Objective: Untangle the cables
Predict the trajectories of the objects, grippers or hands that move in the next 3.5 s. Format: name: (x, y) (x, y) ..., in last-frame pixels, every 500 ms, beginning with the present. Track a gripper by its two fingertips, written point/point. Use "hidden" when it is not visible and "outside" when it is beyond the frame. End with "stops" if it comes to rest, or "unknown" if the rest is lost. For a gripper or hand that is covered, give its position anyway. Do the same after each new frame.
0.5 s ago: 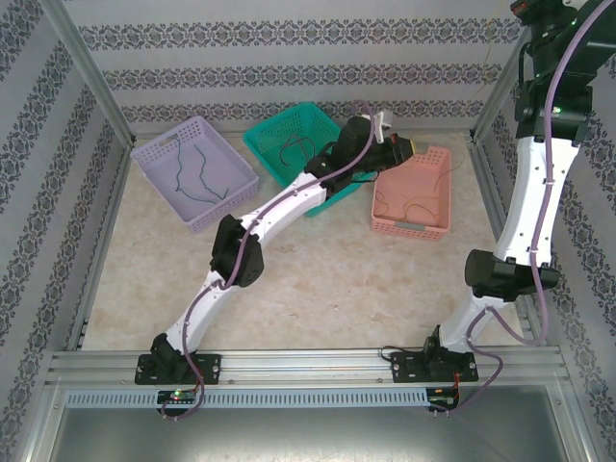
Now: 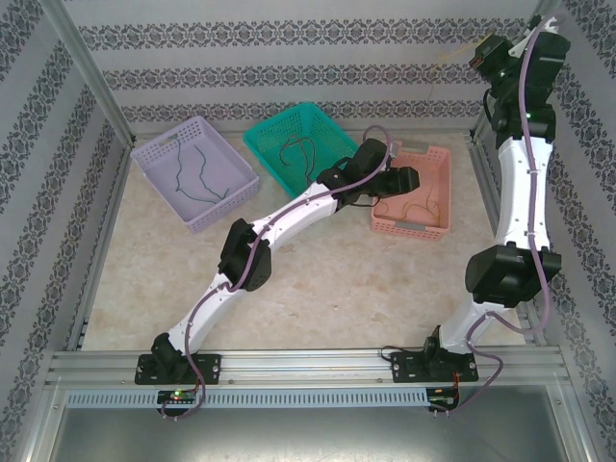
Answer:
thin yellow cable: (442, 65) (427, 131) (412, 196) (409, 196) (406, 196) (404, 194) (404, 184) (404, 178)
robot's left gripper: (400, 185)/(416, 181) (377, 166)/(398, 162) (272, 182)/(293, 175) (246, 198)/(267, 190) (207, 205)/(231, 194) (160, 229)/(193, 207) (142, 262)/(179, 249) (162, 244)/(195, 237)
robot's right gripper: (487, 41)/(488, 41) (454, 97)/(454, 97) (418, 164)/(419, 164) (422, 156)/(422, 156) (411, 164)/(419, 170) (413, 140)/(442, 160) (403, 216)/(441, 220) (410, 214)/(444, 218)

